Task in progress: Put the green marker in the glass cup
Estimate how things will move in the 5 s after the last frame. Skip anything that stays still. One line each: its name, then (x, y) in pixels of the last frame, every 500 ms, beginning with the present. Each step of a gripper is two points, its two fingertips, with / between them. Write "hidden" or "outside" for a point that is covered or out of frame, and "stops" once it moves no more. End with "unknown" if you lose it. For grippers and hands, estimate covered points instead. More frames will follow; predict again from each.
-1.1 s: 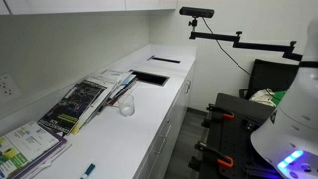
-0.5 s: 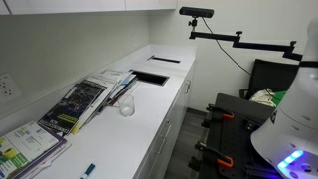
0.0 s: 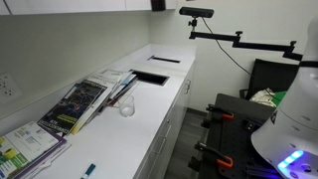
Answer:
green marker: (84, 177) (84, 177) (84, 177) (84, 177) (84, 177) (84, 177) (84, 175) (90, 157) (105, 127) (117, 110) (120, 102)
gripper: (187, 2)/(157, 11) (134, 87)/(96, 93) (98, 134)/(65, 135) (88, 163)/(61, 161) (91, 171)/(66, 167) (99, 171)/(81, 168) (91, 169)/(85, 169) (101, 146)/(97, 145) (114, 114)/(110, 113) (123, 96)/(120, 95) (124, 84)/(121, 83)

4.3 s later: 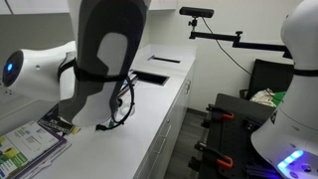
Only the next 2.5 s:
green marker: (116, 114) (119, 106) (121, 98) (124, 94) (127, 102) (128, 101)
gripper: (120, 104)/(117, 103) (123, 89)/(120, 88) (126, 81)/(123, 81) (130, 81)/(128, 80) (129, 90)/(127, 89) (127, 89)/(117, 86)

